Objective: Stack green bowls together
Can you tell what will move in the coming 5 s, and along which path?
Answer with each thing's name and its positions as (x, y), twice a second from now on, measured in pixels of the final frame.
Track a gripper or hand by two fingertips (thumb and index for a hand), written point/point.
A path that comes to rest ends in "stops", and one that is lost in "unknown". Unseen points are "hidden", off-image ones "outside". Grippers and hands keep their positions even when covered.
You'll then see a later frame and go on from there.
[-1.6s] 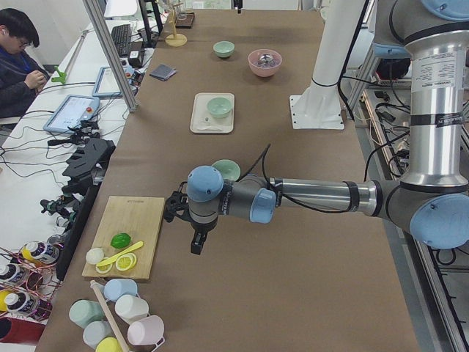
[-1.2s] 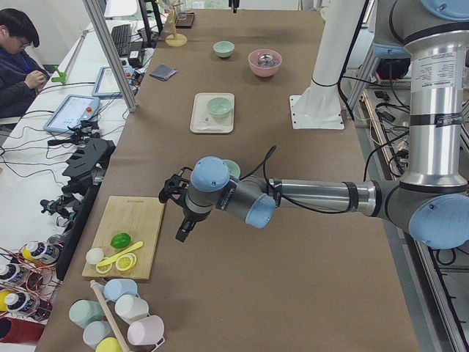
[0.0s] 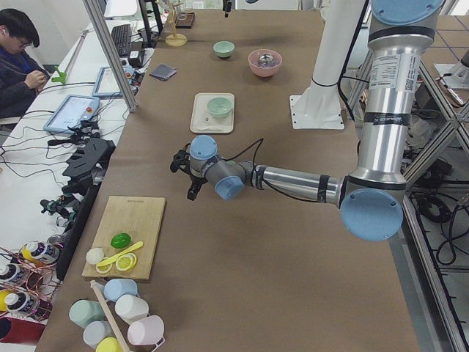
green bowl: hidden (225, 172) (225, 173) (226, 170) (226, 160) (225, 145) (222, 122) (219, 101) stops
robot's left gripper: (192, 198)/(202, 180) (202, 192)/(210, 175) (212, 185)/(217, 176) (217, 184)/(219, 180) (219, 178)/(219, 177) (217, 152)/(217, 151) (219, 120)/(219, 119) (215, 109)/(215, 108) (216, 111)/(216, 110) stops

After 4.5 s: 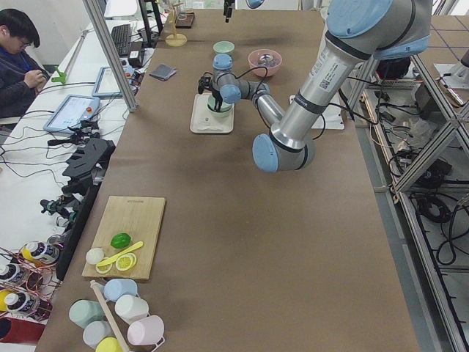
robot's left gripper: (218, 111)/(218, 111) (218, 112)/(218, 111) (217, 111)/(218, 111) (216, 112)/(216, 111) (216, 113)/(216, 112) (215, 114)/(215, 113) (216, 113)/(216, 113) (216, 113)/(216, 113) (215, 115)/(216, 110) (208, 117)/(213, 103) (193, 134)/(202, 121)

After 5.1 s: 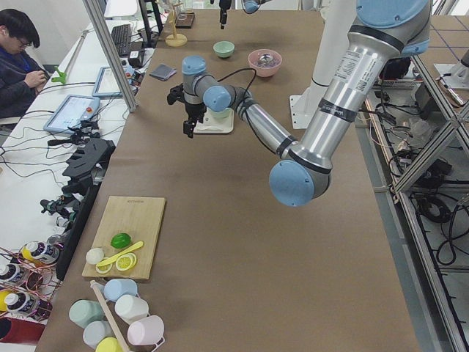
green bowl: (224, 49) (224, 49) (224, 49) (224, 49) (224, 49) (222, 50) (219, 56) (216, 69) (213, 82) (214, 91) (217, 98)
robot's left gripper: (191, 138)/(201, 124) (185, 170)/(197, 155) (185, 175)/(197, 159) (185, 175)/(197, 159) (185, 175)/(197, 159) (185, 176)/(197, 160) (184, 188)/(195, 171) (175, 223)/(185, 202) (167, 256)/(179, 230) stops
robot's right gripper: (223, 29)/(221, 23) (222, 39)/(222, 33) (223, 42)/(224, 37) (225, 44)/(225, 41) (225, 45)/(225, 42) (224, 44)/(224, 43) (215, 43)/(215, 43) (209, 54)/(209, 54) (214, 73)/(215, 73) (220, 87)/(220, 87) (222, 93)/(223, 93)

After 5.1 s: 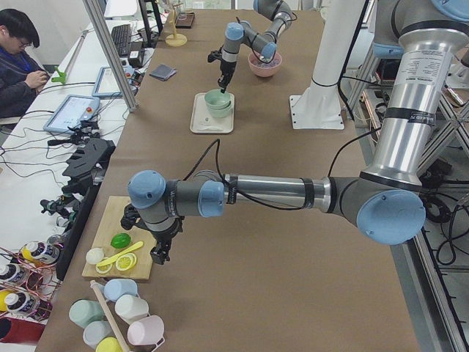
hand on the left: (42, 75)/(45, 78) (42, 76)/(46, 78) (42, 76)/(47, 78) (42, 77)/(48, 78) outside outside outside outside outside outside (56, 81)/(59, 77)
robot's left gripper: (167, 258)/(179, 232) (166, 258)/(179, 232) (167, 258)/(179, 232) (167, 258)/(180, 232) (170, 261)/(182, 235) (178, 263)/(187, 236) (191, 260)/(199, 234) (195, 258)/(202, 232) (198, 258)/(205, 232) stops
robot's right gripper: (223, 93)/(223, 93) (224, 95)/(225, 95) (225, 95)/(225, 95) (224, 96)/(225, 95) (219, 94)/(225, 87) (209, 76)/(214, 68) (208, 52)/(210, 43) (220, 28)/(218, 19) (238, 13)/(237, 5) (247, 12)/(246, 4) (246, 12)/(245, 4)

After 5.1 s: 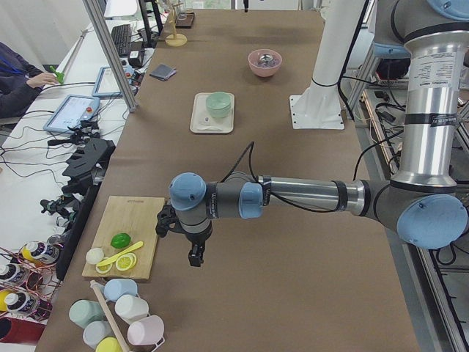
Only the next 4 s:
reacher tool with green handle: (71, 57) (70, 55) (69, 53) (67, 50) (61, 45) (56, 41) stops

